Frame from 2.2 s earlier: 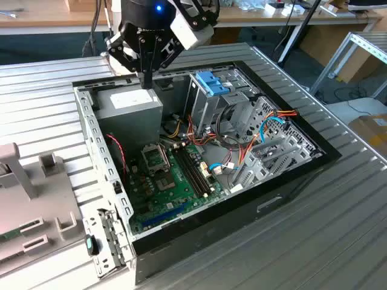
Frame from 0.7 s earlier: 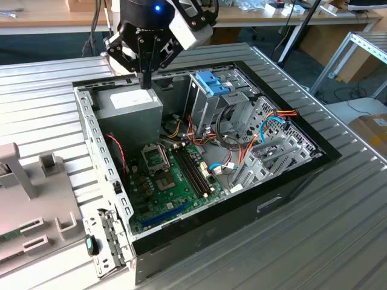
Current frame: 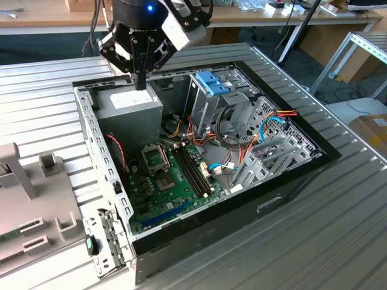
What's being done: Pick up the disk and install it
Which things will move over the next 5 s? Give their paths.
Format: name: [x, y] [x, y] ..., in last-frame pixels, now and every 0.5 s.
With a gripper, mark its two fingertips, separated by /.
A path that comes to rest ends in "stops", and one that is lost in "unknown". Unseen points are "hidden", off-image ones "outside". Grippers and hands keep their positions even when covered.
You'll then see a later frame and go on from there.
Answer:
gripper: [140, 89]/[140, 89] [135, 89]/[135, 89] [130, 90]/[130, 90] [127, 91]/[127, 91] [123, 92]/[123, 92] [121, 92]/[121, 92] [119, 92]/[119, 92] [116, 93]/[116, 93] [113, 93]/[113, 93] [110, 94]/[110, 94] [108, 94]/[107, 94]

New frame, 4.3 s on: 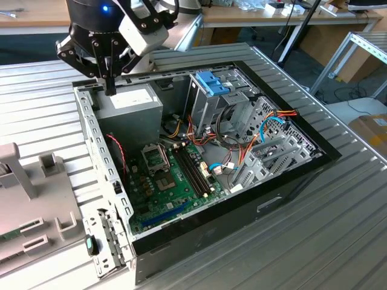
gripper: [111, 94]/[111, 94] [109, 94]/[108, 94] [106, 95]/[106, 95] [103, 95]/[102, 95] [98, 96]/[98, 96] [93, 97]/[93, 97] [90, 97]/[90, 97] [85, 98]/[84, 98] [79, 99]/[78, 100] [73, 100]/[73, 100] [68, 101]/[68, 101]

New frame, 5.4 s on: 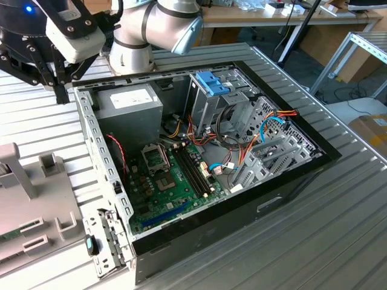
gripper: [65, 102]/[64, 102] [60, 103]/[59, 103] [53, 104]/[53, 104] [45, 105]/[45, 106] [38, 107]/[37, 107] [30, 108]/[29, 108] [24, 109]/[24, 109] [23, 109]/[23, 110] [21, 110]/[21, 110] [13, 111]/[12, 111] [1, 113]/[1, 114]

